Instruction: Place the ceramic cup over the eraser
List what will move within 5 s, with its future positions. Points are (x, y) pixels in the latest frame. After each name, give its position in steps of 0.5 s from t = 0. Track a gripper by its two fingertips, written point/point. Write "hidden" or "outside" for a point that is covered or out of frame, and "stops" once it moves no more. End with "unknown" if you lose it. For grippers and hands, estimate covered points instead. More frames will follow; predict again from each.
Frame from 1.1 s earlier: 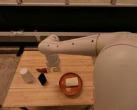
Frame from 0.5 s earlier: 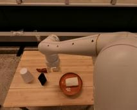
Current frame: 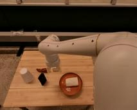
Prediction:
robot's right gripper: (48, 72)/(61, 71) (48, 72)/(61, 71) (48, 72)/(61, 71) (45, 71)/(58, 69) (30, 71)/(44, 65) (20, 76)/(33, 69) (18, 79)/(30, 71) (17, 79)/(29, 71) (17, 79)/(29, 70) (17, 78)/(28, 70) (21, 76)/(25, 72)

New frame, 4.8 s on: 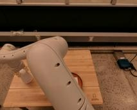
white ceramic cup: (26, 76) (27, 76) (25, 73) (26, 70) (31, 69) (38, 68) (40, 71) (41, 74) (42, 75) (43, 77) (43, 80)
robot's right gripper: (19, 77)/(27, 71) (23, 74)/(24, 73) (22, 70)/(23, 70) (23, 68)/(24, 67) (29, 66)/(30, 65) (35, 65)/(36, 64) (37, 67)/(38, 66) (37, 71)/(41, 69) (33, 75)/(45, 68) (33, 77)/(47, 68) (33, 77)/(47, 68)

